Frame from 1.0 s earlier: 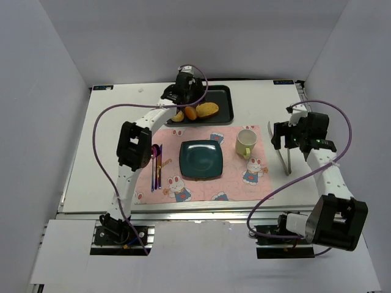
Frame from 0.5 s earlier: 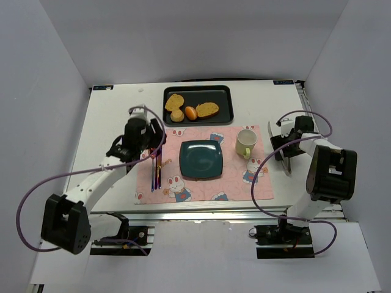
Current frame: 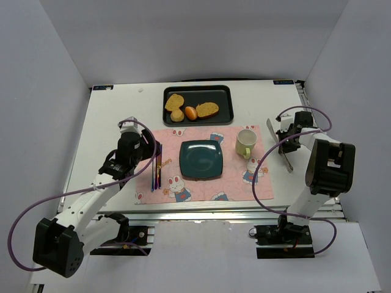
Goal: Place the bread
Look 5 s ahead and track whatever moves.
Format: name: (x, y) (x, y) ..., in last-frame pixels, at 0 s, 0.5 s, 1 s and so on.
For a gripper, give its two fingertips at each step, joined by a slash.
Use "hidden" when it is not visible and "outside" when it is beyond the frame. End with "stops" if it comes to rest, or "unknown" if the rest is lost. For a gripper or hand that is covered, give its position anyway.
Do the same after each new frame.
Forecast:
small round bread bun: (177, 115) (177, 115) (177, 115) (177, 115) (177, 115) (177, 116) (178, 115) (178, 115) (176, 112) (184, 126) (196, 150)
metal tongs: (280, 145) (246, 97) (210, 107) (199, 116) (198, 117) (200, 120) (200, 121) (200, 121) (198, 119) (209, 134) (221, 156)
robot's left gripper: (147, 147)/(159, 143) (145, 148)/(156, 144) (140, 150)/(151, 145) (140, 152)/(151, 147) (140, 153)/(151, 148) (141, 154)/(152, 148) (141, 154)/(152, 149) (141, 154)/(152, 149) (141, 154)/(152, 149) (141, 153)/(152, 148) (144, 152)/(155, 147)
robot's right gripper: (281, 151)/(282, 151) (248, 104)/(252, 98) (210, 112)/(213, 105) (198, 122)/(202, 114) (198, 123)/(202, 115) (197, 127)/(200, 119) (198, 125)/(201, 117) (200, 124)/(201, 120) (199, 122)/(200, 119) (212, 138)/(213, 134) (227, 162)/(228, 158)

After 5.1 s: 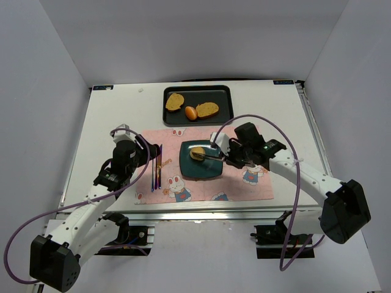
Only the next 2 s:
metal tongs: (222, 159) (221, 159) (233, 141) (282, 141) (278, 146)
robot's left gripper: (144, 152)/(155, 147) (145, 151)/(155, 145) (153, 148)/(153, 148) (156, 148)/(164, 145) (166, 146)/(166, 146)
robot's right gripper: (227, 162)/(228, 159) (226, 166)/(229, 156) (245, 124)/(246, 123) (280, 150)/(282, 150) (275, 150)/(292, 148)

